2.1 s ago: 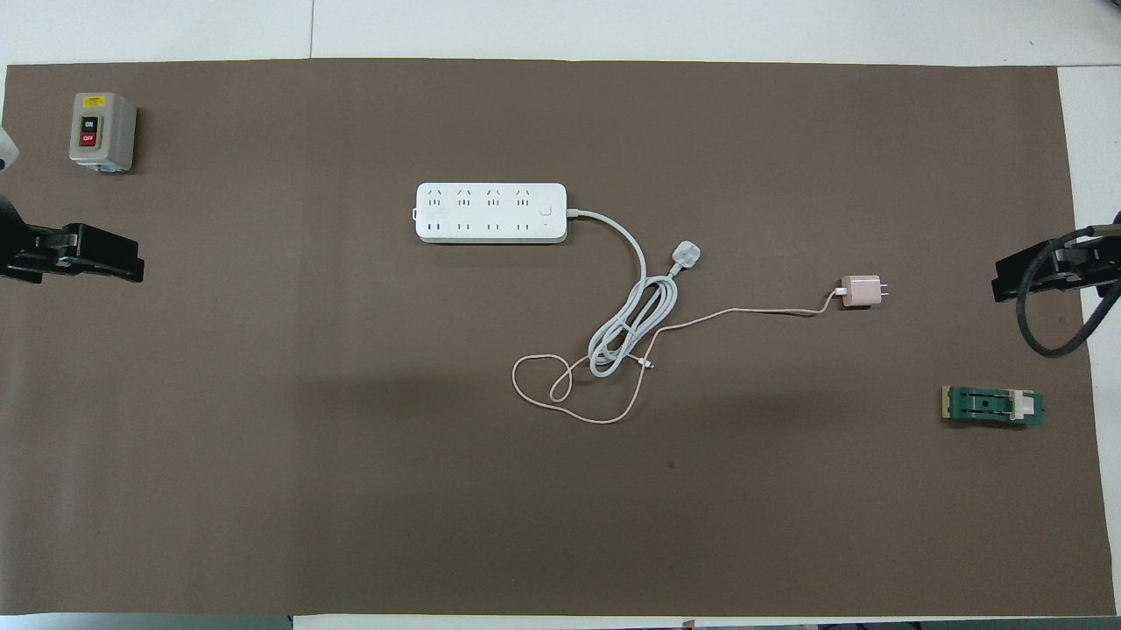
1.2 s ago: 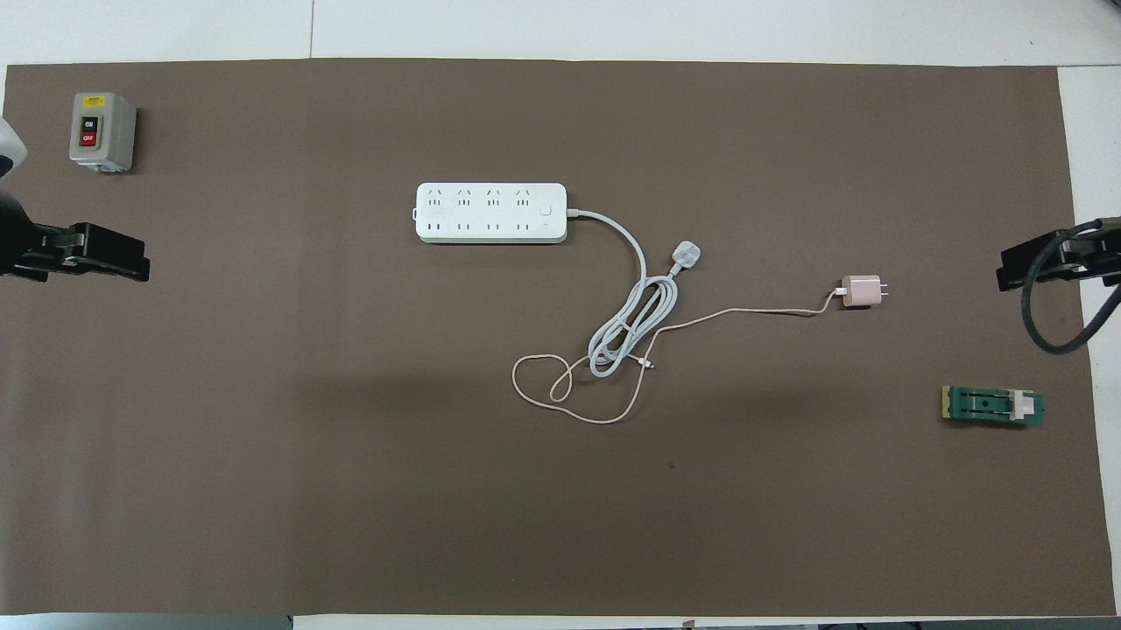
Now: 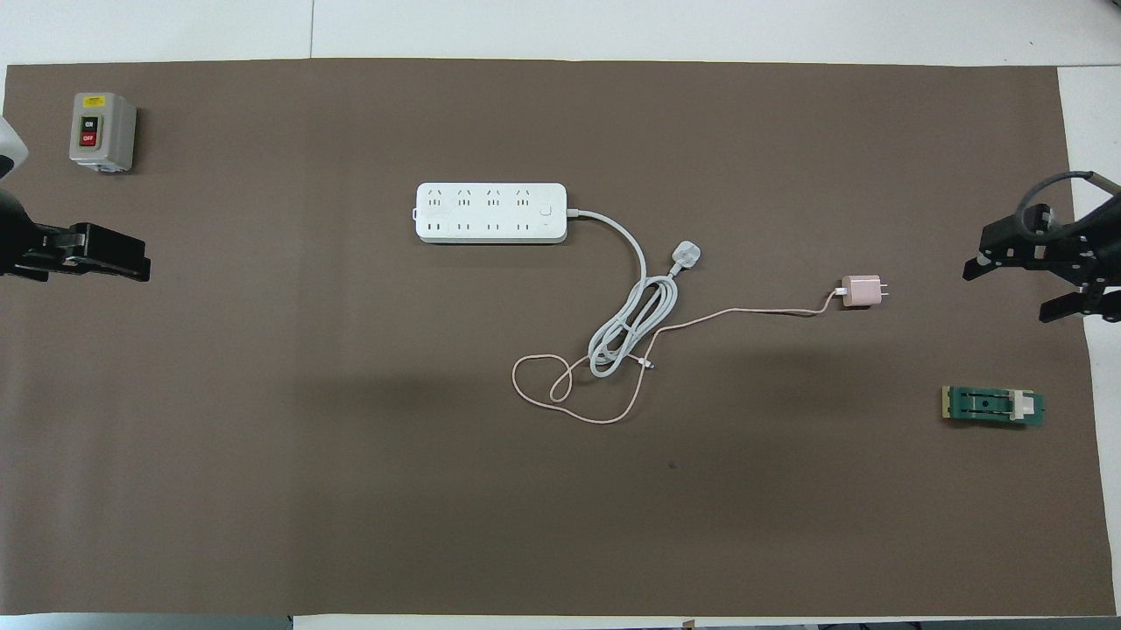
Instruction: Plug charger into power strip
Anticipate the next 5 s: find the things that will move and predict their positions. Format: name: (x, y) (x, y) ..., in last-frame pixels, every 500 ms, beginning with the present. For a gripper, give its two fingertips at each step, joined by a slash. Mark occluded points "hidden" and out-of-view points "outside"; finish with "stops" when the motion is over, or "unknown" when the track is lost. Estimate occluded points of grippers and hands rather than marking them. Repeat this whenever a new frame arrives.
pink charger with cable: (860, 290) (860, 290) (860, 290) (860, 290) (860, 290) (860, 290) (860, 290) (861, 293) (861, 297) (850, 281) (792, 247)
robot's left gripper: (138, 269)/(43, 271) (144, 262)/(47, 261) (140, 254)/(40, 252) (193, 264)/(98, 257) (215, 257)/(129, 255) (266, 237)/(203, 251) (300, 201)/(276, 235) (322, 202)/(322, 238) (349, 212)/(363, 237) (373, 203)/(393, 229) (399, 210)/(419, 238)
robot's right gripper: (1036, 311)/(964, 270) (939, 306)/(906, 242) (909, 300)/(898, 235) (875, 318)/(869, 255) (867, 331)/(861, 271) (861, 330)/(857, 271) (860, 330)/(856, 271) (862, 328)/(858, 269) (858, 315)/(856, 282) (844, 296)/(842, 263) (796, 264)/(792, 228)

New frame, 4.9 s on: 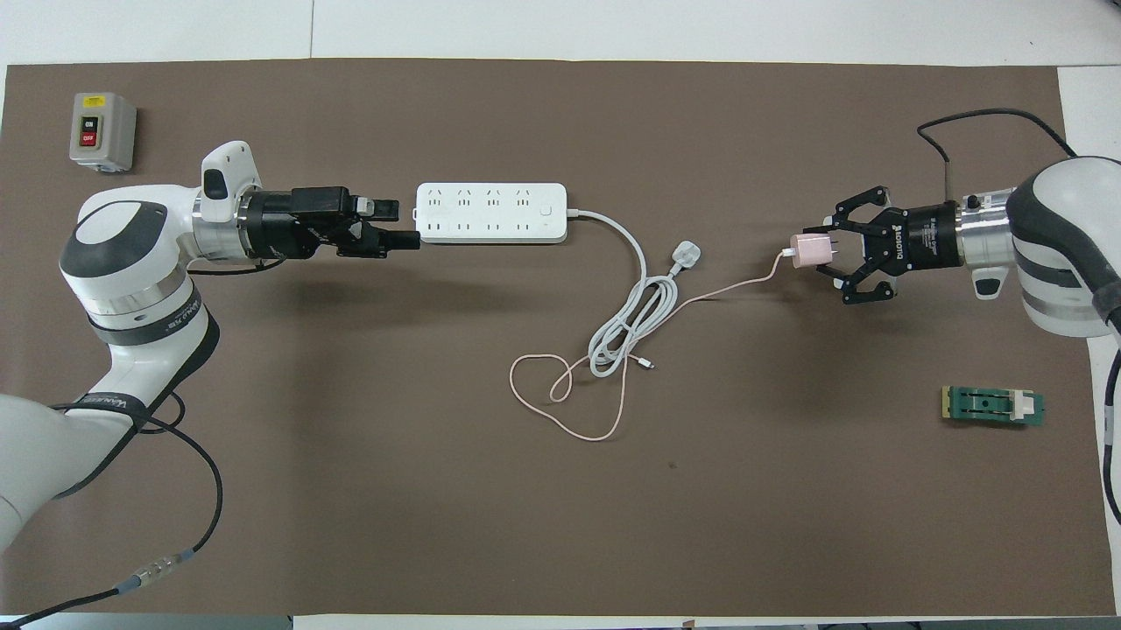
pink charger with cable: (811, 250) (714, 233) (588, 217) (506, 247) (456, 266) (444, 249) (434, 232) stops
robot's left gripper: (396, 209)/(415, 237) (401, 210)/(420, 238) (396, 208)/(416, 234) (399, 218)/(419, 244) (404, 224)/(422, 247) (406, 233)/(424, 251) (413, 239)/(431, 257) (411, 236)/(430, 254) (410, 232)/(429, 250) (410, 225)/(429, 243) (427, 226)/(439, 237)
robot's right gripper: (808, 269)/(804, 234) (712, 255)/(707, 217) (584, 242)/(583, 201) (488, 276)/(486, 233) (462, 290)/(458, 247) (446, 267)/(442, 225) (438, 255)/(435, 214) stops

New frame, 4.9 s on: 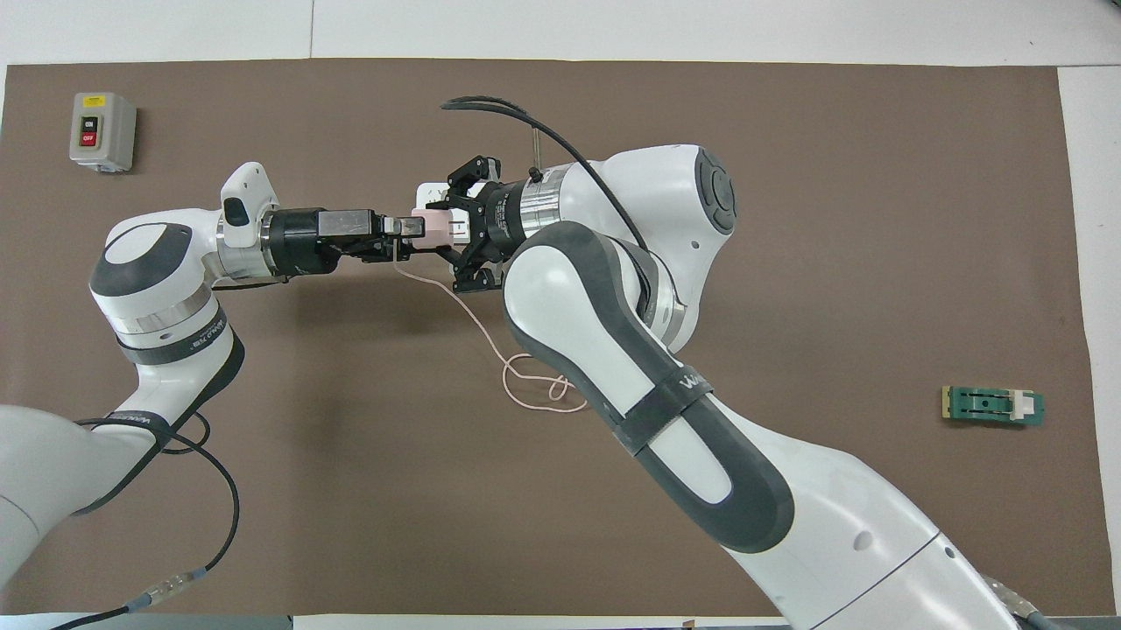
pink charger with cable: (433, 227) (431, 226) (415, 212) (344, 176) (270, 183) (194, 179) (167, 180) (200, 179) (310, 165) (387, 170) (416, 194)
robot's left gripper: (421, 224)/(437, 239) (433, 227)/(439, 232) (425, 219)/(430, 221) (347, 175)/(343, 182) (274, 197)/(259, 203) (203, 188)/(184, 193) (172, 185)/(149, 197) (197, 181)/(174, 197) (326, 147)/(313, 171) (398, 154)/(397, 178) (417, 176)/(417, 197)
robot's right gripper: (435, 251)/(432, 210) (434, 249)/(431, 207) (436, 269)/(431, 194) (456, 258)/(452, 183) (523, 220)/(519, 142) (644, 196)/(640, 116) (727, 213)/(711, 132) (793, 225)/(765, 147) (873, 247)/(821, 184) (984, 242)/(903, 220) (1090, 251)/(992, 260)

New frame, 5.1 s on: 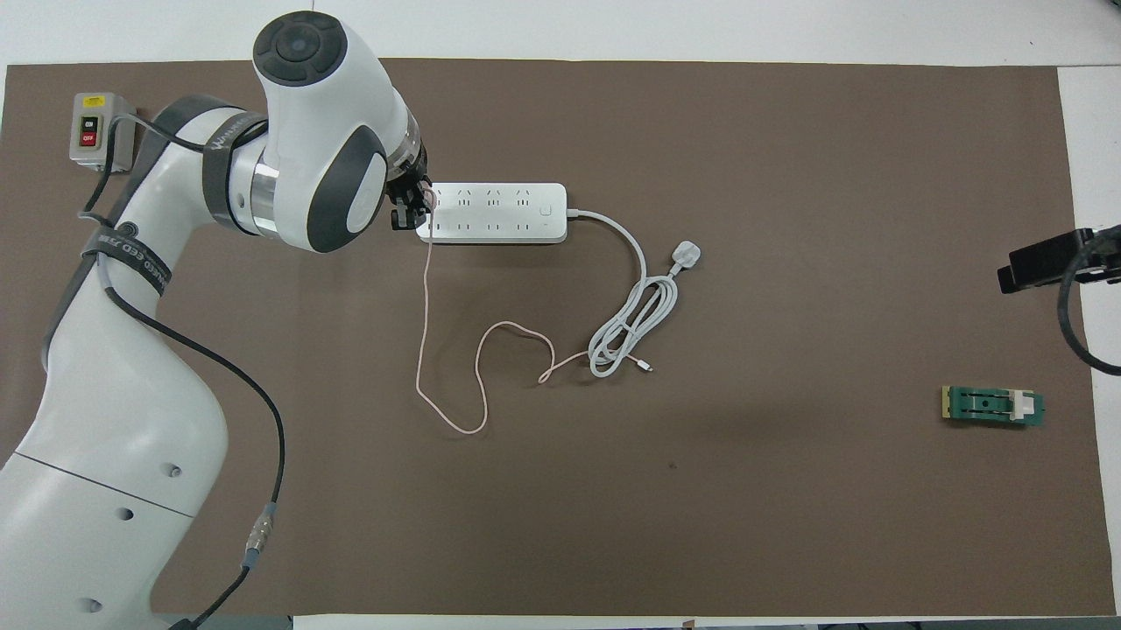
pink charger with cable: (420, 200) (427, 215) stops
robot's left gripper: (423, 186)/(423, 207) (433, 205)/(433, 225) (439, 210)/(439, 230) (437, 212)/(437, 232) (434, 212)/(433, 232) (435, 211)/(435, 231) (435, 211)/(435, 231) (437, 213)/(437, 232) (432, 187)/(433, 228) (344, 118)/(349, 190) (201, 109)/(179, 184)
robot's right gripper: (1107, 270)/(1008, 279) (1104, 299)/(1006, 307) stops

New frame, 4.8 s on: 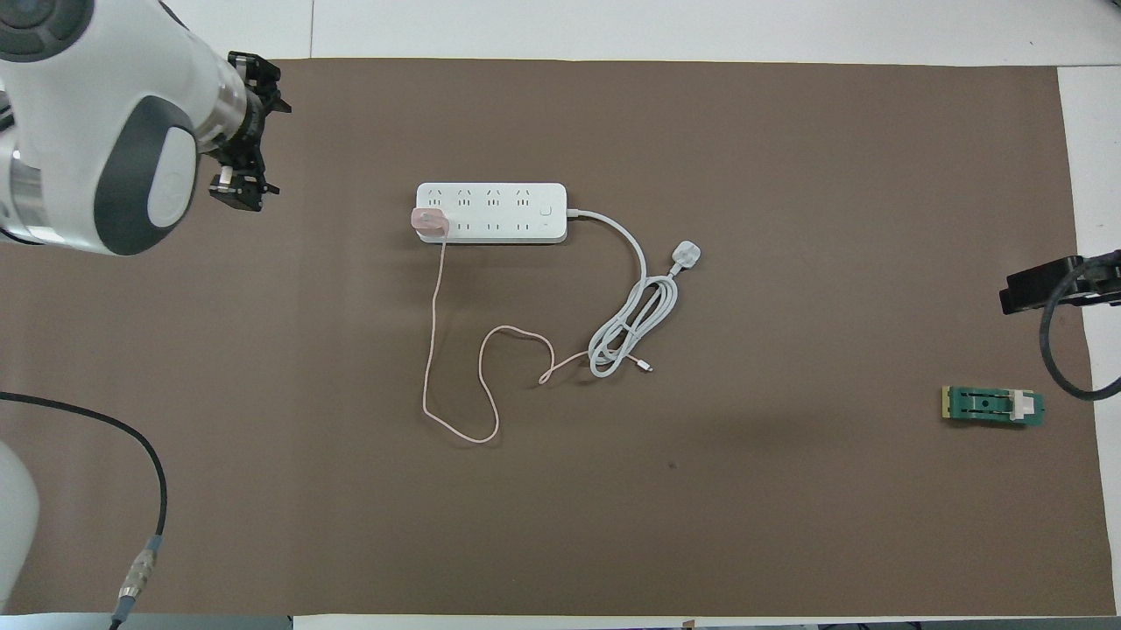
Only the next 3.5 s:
robot's left gripper: (278, 110)/(270, 186) (130, 117)/(86, 186) (55, 182)/outside (54, 238)/outside (97, 256)/(4, 275) (110, 266)/(17, 269) (125, 264)/(35, 271) (135, 278)/(44, 287)

